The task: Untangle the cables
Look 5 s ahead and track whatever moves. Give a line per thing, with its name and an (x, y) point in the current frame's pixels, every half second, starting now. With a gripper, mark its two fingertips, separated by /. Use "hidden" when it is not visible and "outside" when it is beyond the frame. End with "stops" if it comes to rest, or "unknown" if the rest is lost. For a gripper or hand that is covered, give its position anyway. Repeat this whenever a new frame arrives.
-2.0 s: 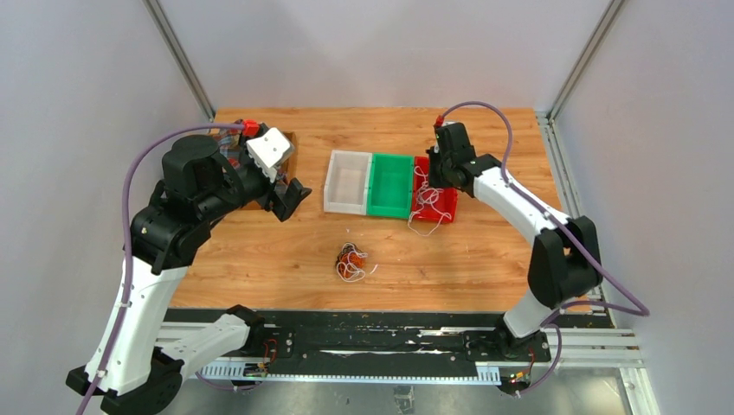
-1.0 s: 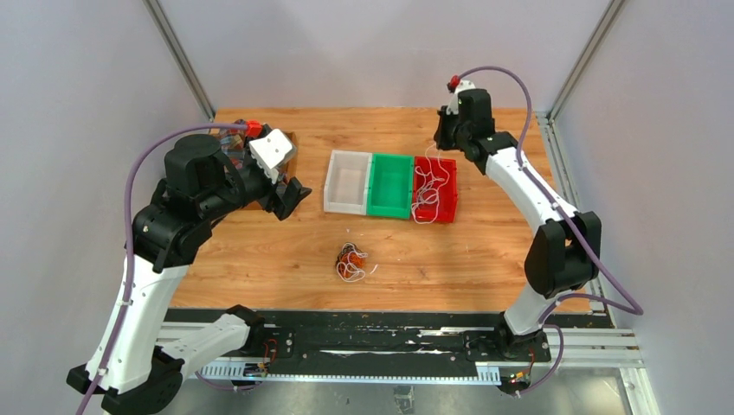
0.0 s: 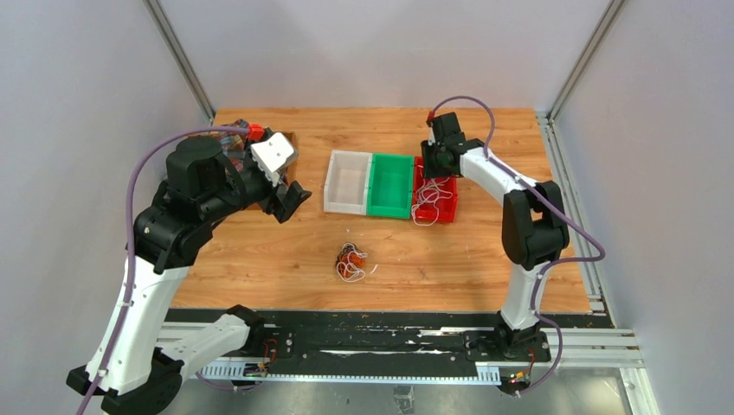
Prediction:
robot's right gripper: (424, 176)/(432, 176) (421, 167)/(440, 164) (421, 179)/(442, 173) (425, 207)/(444, 198) (418, 226)/(428, 218) (417, 219)/(421, 216) (417, 204)/(417, 204) (420, 188)/(421, 188) (411, 174)/(434, 168) (446, 195)/(460, 194) (442, 188)/(443, 188)

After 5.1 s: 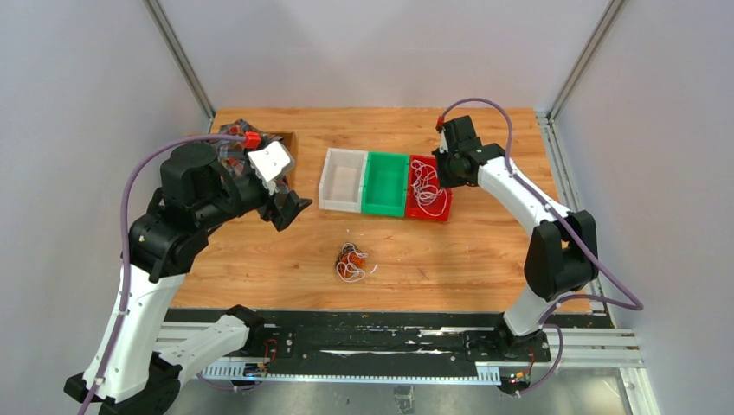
white cable: (352, 264) (352, 264) (352, 264) (352, 264) (352, 264) (352, 264) (353, 264) (348, 259) (340, 260) (334, 253) (356, 215)
robot's left gripper: (289, 165)/(313, 199) (289, 171)/(312, 205) (296, 191)/(317, 223) (299, 206)/(319, 236) (288, 203)/(310, 230) (290, 210)/(310, 238) (287, 211)/(308, 239) (291, 212)/(310, 241) (309, 216)/(323, 244) (323, 223)/(331, 252) (312, 215)/(326, 243)
robot's right gripper: (441, 185)/(442, 185) (428, 178)/(429, 178) (429, 169)/(440, 166) (413, 170)/(441, 160) (372, 235)/(390, 223) (353, 262)/(362, 253) (356, 252)/(359, 249) (352, 238)/(353, 237) (338, 241)/(339, 240) (331, 234)/(331, 233) (373, 184)/(373, 184)

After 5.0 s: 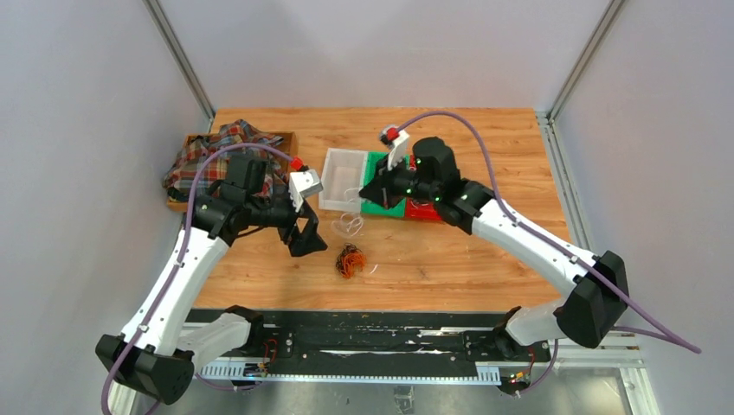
white cable: (349, 219) (426, 180) stops
orange cable: (353, 263) (353, 263) (353, 263) (353, 263) (353, 263) (349, 263) (350, 264) (347, 263) (340, 261) (333, 259) (333, 242)
black cable: (347, 257) (347, 257) (347, 257) (347, 257) (347, 257) (344, 259) (346, 256) (344, 254) (336, 252) (329, 250) (323, 237)
robot's left gripper: (315, 217)/(328, 246) (297, 208)/(316, 236) (289, 202)/(311, 229) (295, 200)/(319, 223) (309, 212)/(329, 232) (308, 216)/(326, 238) (314, 223)/(330, 245) (326, 224)/(334, 248) (334, 227)/(332, 252) (333, 242)/(333, 243) (331, 226)/(331, 226)
robot's right gripper: (359, 194)/(360, 193) (440, 156)/(441, 156) (430, 165)/(433, 165) (418, 153)/(445, 149) (366, 230)/(383, 219) (358, 269)/(363, 263) (355, 256)/(356, 255) (349, 250)/(350, 249) (339, 243)/(339, 242) (334, 243)/(334, 242) (338, 235)/(345, 227)

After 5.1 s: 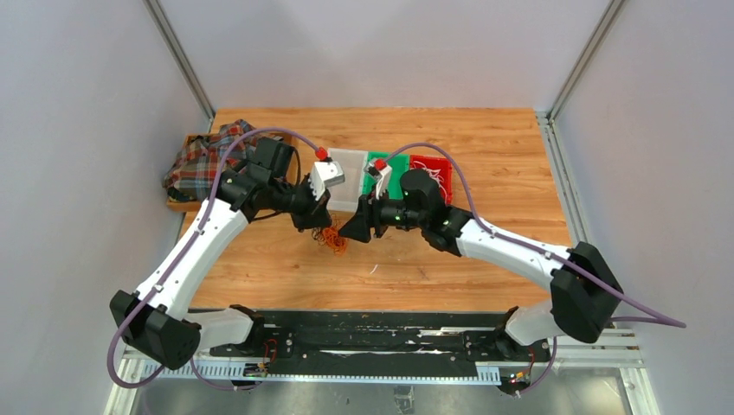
orange cable: (333, 240) (339, 234) (338, 237) (336, 233) (334, 228) (292, 201) (298, 215) (305, 230) (343, 244) (320, 257) (333, 255)
black cable: (322, 235) (327, 232) (325, 237) (330, 241) (335, 245) (296, 220) (297, 231) (298, 242) (347, 261) (319, 274) (336, 277)
robot's left gripper: (332, 224)/(332, 224) (337, 218)/(337, 218) (341, 210)/(341, 210) (340, 188)/(340, 188) (324, 173)/(324, 173) (292, 140)/(292, 140) (310, 172)/(310, 172) (318, 182)/(318, 182) (319, 183)/(319, 183) (323, 171)/(323, 171) (314, 147)/(315, 147)
robot's right gripper: (338, 233)/(347, 225) (338, 218)/(351, 209) (326, 218)/(340, 212) (333, 223)/(348, 216) (357, 236)/(372, 229) (380, 244)/(396, 237) (350, 218)/(362, 204) (321, 230)/(325, 215) (310, 229)/(312, 215) (296, 246)/(296, 242) (312, 261)/(316, 255)

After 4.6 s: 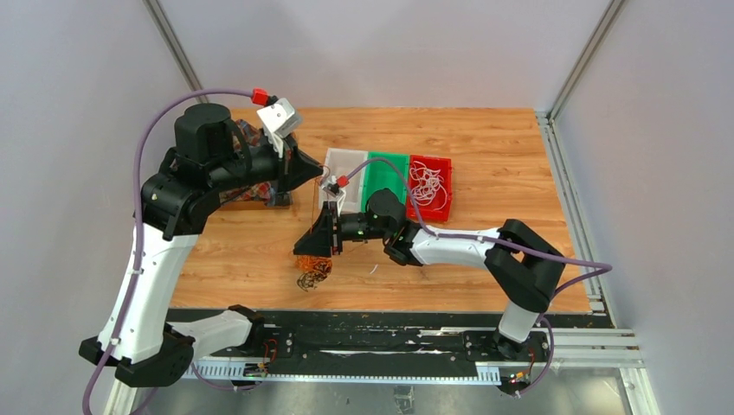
orange cable: (313, 261) (341, 252) (347, 239) (343, 230) (331, 237) (324, 243) (346, 237) (374, 230) (386, 234) (386, 243) (373, 247)
black cable: (311, 277) (347, 276) (360, 276) (365, 263) (361, 267) (358, 271) (370, 264) (394, 251) (388, 248) (369, 248) (381, 257)
robot's left gripper: (323, 169)/(323, 169) (309, 140)/(309, 140) (281, 91)/(281, 91) (286, 113)/(286, 113) (291, 161)/(291, 161) (281, 175)/(281, 175) (252, 180)/(252, 180) (221, 181)/(221, 181) (204, 174)/(204, 174) (253, 215)/(258, 220) (283, 200)/(303, 239)
robot's right gripper: (293, 250)/(294, 246) (322, 263)/(326, 256) (346, 271)/(354, 262) (352, 266)/(361, 258) (344, 256)/(355, 244) (330, 250)/(337, 242) (353, 245)/(353, 245) (405, 230)/(406, 230) (440, 235)/(441, 235) (433, 211)/(434, 211) (384, 206)/(384, 205)

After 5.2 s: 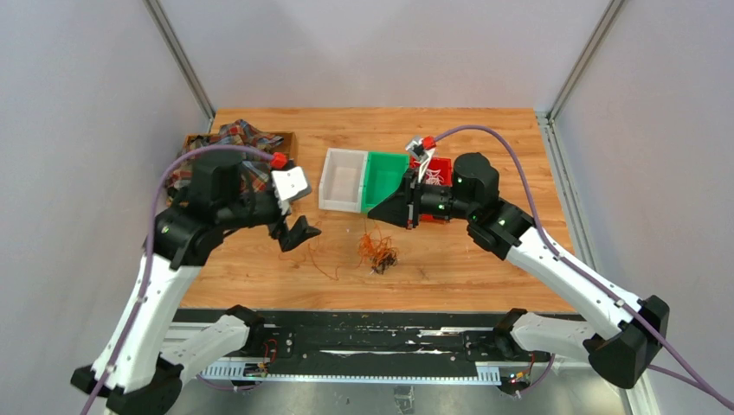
orange cable: (368, 248) (344, 256) (337, 254) (330, 247) (331, 249) (332, 228) (332, 254) (304, 281) (315, 269) stops
black cable: (384, 261) (352, 275) (354, 271) (344, 257) (353, 257) (354, 236) (349, 282) (318, 321) (331, 304) (337, 291) (338, 287)
robot's left gripper: (309, 194)/(322, 230) (349, 214)/(350, 239) (349, 221)/(349, 221) (346, 219)/(346, 219) (348, 217)/(348, 217) (346, 201)/(346, 201) (327, 157)/(327, 157) (309, 158)/(309, 158) (315, 155)/(315, 155) (311, 121)/(311, 121) (252, 43)/(252, 43)
robot's right gripper: (369, 214)/(369, 213) (350, 222)/(351, 222) (347, 224)/(348, 218) (359, 224)/(372, 211) (327, 236)/(339, 219) (320, 228)/(334, 213) (342, 248)/(358, 237) (353, 250)/(368, 240) (319, 241)/(326, 222) (312, 249)/(315, 244) (324, 269)/(329, 263)

